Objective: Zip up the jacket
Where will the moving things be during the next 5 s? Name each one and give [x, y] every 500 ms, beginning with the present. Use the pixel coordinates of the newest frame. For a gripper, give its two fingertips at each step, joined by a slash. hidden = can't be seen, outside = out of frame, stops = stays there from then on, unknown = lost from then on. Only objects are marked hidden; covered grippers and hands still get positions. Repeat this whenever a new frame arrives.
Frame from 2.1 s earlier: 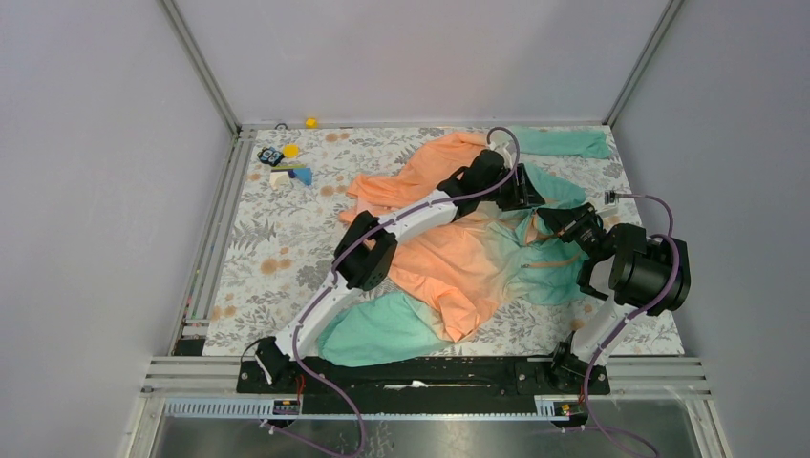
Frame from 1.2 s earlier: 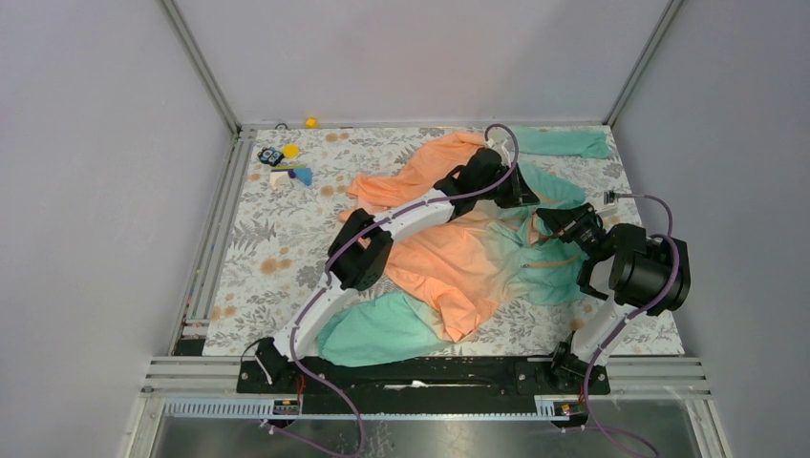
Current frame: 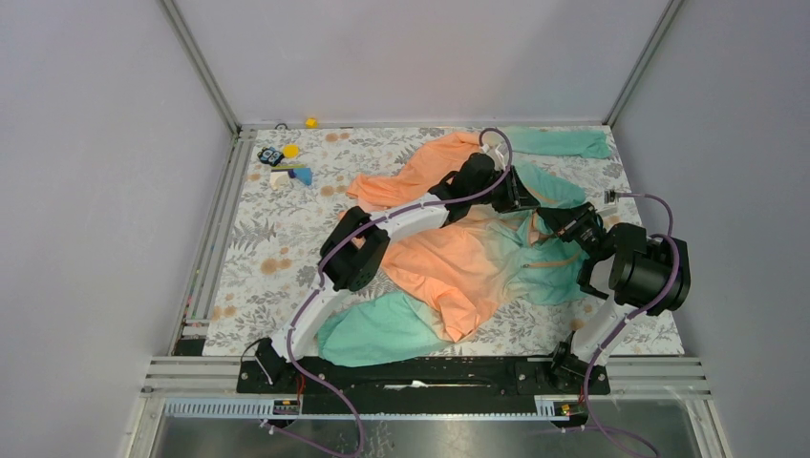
robot's left gripper: [535, 206]/[539, 205] [534, 205]/[543, 201] [522, 185]/[533, 183] [515, 184]/[509, 198] [527, 201]/[518, 216] [527, 201]/[519, 216] [498, 190]/[508, 202] [517, 203]/[527, 218] [511, 205]/[518, 218] [517, 212]/[523, 222] [519, 210]/[523, 217]

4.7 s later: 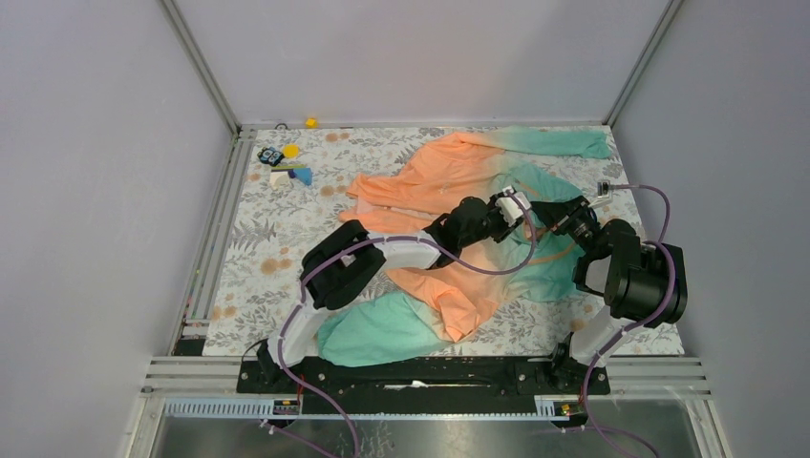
robot's left gripper: [518, 211]/[523, 219] [520, 211]/[525, 219] [521, 211]/[525, 218] [524, 210]/[526, 213] [527, 213]/[527, 213] [532, 216]/[532, 216] [540, 233]/[540, 233] [514, 230]/[514, 230] [469, 224]/[469, 224] [462, 224]/[462, 224] [472, 234]/[472, 234]
robot's right gripper: [530, 202]/[530, 202] [530, 202]/[530, 202] [530, 202]/[530, 202] [530, 202]/[530, 202] [532, 202]/[532, 202] [537, 200]/[537, 200] [554, 188]/[554, 188] [599, 171]/[599, 171] [621, 190]/[621, 190] [592, 190]/[616, 215] [491, 204]/[510, 227]

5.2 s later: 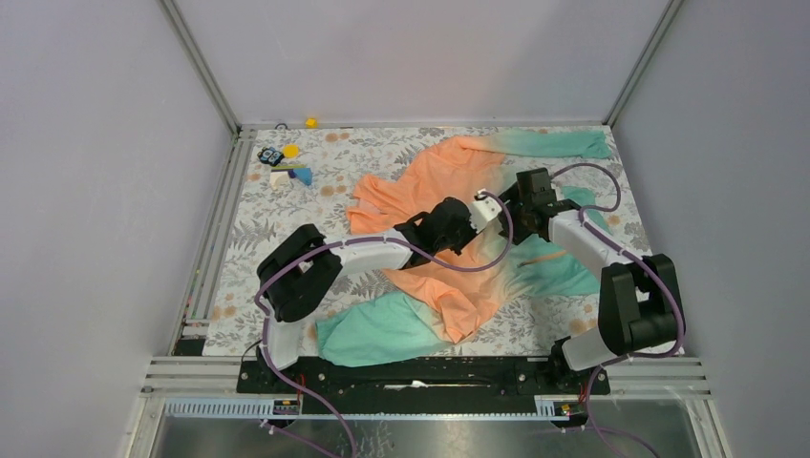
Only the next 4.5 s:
robot's left gripper: [471, 233]/[471, 233] [463, 227]/[463, 227] [417, 208]/[417, 208] [386, 209]/[386, 209] [370, 202]/[370, 202] [299, 205]/[320, 197] [307, 197]/[340, 185] [287, 158]/[324, 152] [235, 127]/[274, 130] [186, 145]/[231, 154]
robot's right gripper: [486, 212]/[501, 232] [514, 224]/[514, 224] [533, 224]/[533, 224] [525, 220]/[525, 220] [518, 217]/[518, 217] [508, 214]/[529, 231] [544, 209]/[570, 231] [561, 227]/[583, 255] [591, 132]/[628, 139] [597, 175]/[641, 168]

